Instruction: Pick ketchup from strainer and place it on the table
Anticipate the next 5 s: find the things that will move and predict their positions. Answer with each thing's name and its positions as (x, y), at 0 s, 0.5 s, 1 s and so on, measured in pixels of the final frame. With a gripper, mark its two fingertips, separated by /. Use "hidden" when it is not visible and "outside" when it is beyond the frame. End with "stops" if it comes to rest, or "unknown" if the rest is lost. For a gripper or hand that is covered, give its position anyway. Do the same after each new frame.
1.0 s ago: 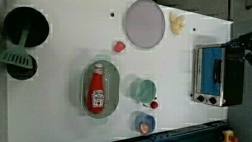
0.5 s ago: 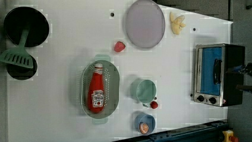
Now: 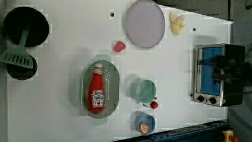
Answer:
red ketchup bottle: (96, 90) (96, 90) (96, 90) (96, 90) (96, 90) (97, 88) (108, 80) (122, 70) (141, 60) (178, 49) (194, 47)
black robot gripper: (199, 63)/(213, 76) (134, 80)/(140, 85) (103, 98)/(107, 104) (95, 96)/(102, 99) (89, 100)/(102, 100) (89, 98)/(101, 98) (99, 89)/(111, 90) (112, 78)/(125, 79) (129, 67)/(143, 68) (168, 53)/(181, 59) (186, 50)/(199, 57)

